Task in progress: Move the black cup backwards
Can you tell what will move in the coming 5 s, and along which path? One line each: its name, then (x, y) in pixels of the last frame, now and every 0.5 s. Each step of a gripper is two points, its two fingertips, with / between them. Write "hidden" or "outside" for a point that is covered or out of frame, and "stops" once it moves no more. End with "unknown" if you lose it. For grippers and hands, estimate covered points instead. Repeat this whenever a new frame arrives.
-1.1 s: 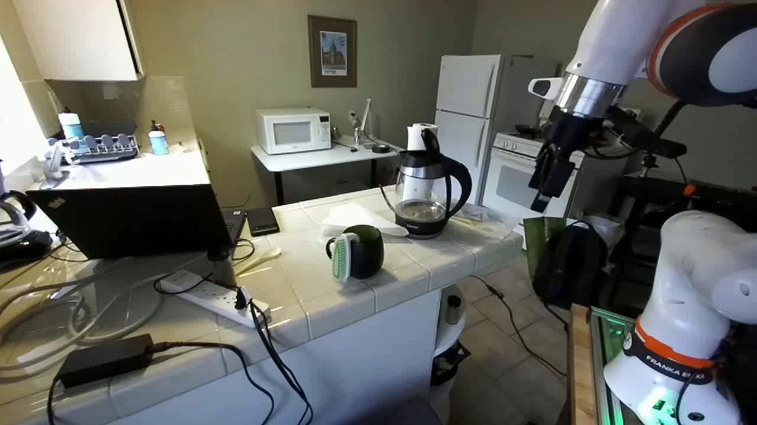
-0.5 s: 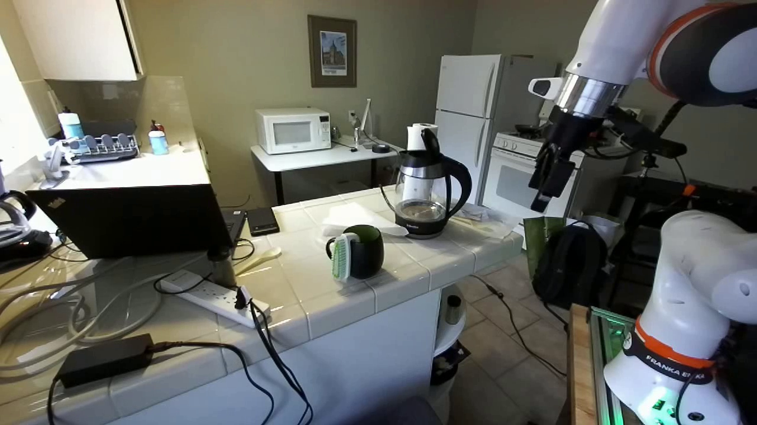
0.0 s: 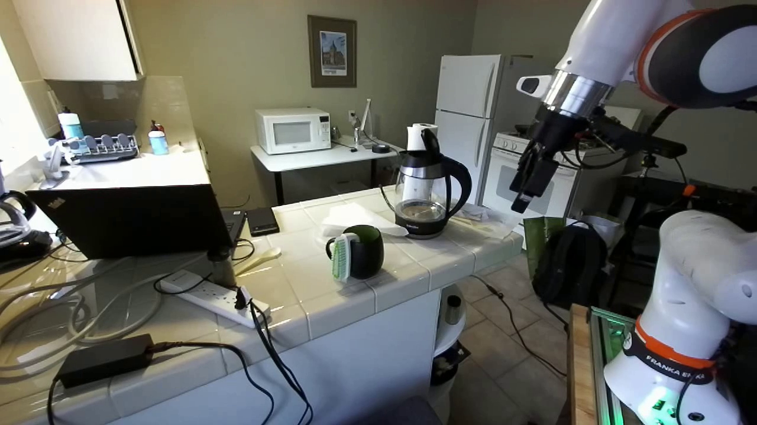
black cup: (361, 251) (361, 251) (361, 251) (361, 251) (361, 251) (361, 251) (361, 251) (364, 249) (367, 235) (370, 217) (363, 211)
green and white scrub brush: (342, 257) (342, 257) (342, 257) (342, 257) (342, 257) (342, 257) (342, 256) (344, 249) (347, 233) (350, 214) (342, 206)
gripper: (512, 191)/(514, 211) (475, 219)/(466, 238) (443, 214)/(419, 224) (422, 216)/(392, 222) (421, 215)/(390, 221) (406, 225)/(373, 227) (400, 234)/(373, 236) (389, 240)/(381, 241) (390, 240)/(386, 240) (393, 211)/(389, 212) (388, 185)/(384, 185)

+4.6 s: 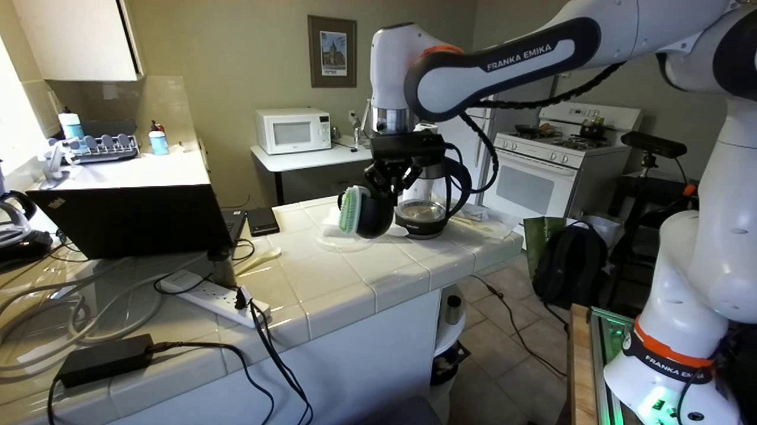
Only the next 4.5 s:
black cup: (370, 214) (361, 210) (352, 206) (346, 207) (344, 217) stops
green and white scrub brush: (350, 210) (340, 205) (330, 200) (322, 201) (321, 212) stops
gripper: (394, 203)/(390, 204) (383, 184)/(379, 184) (378, 184)/(374, 184) (362, 203)/(359, 203) (364, 210)/(360, 210) (361, 211)/(358, 212) (358, 213)/(353, 213) (364, 198)/(342, 198) (371, 166)/(338, 170) (382, 147)/(353, 153)

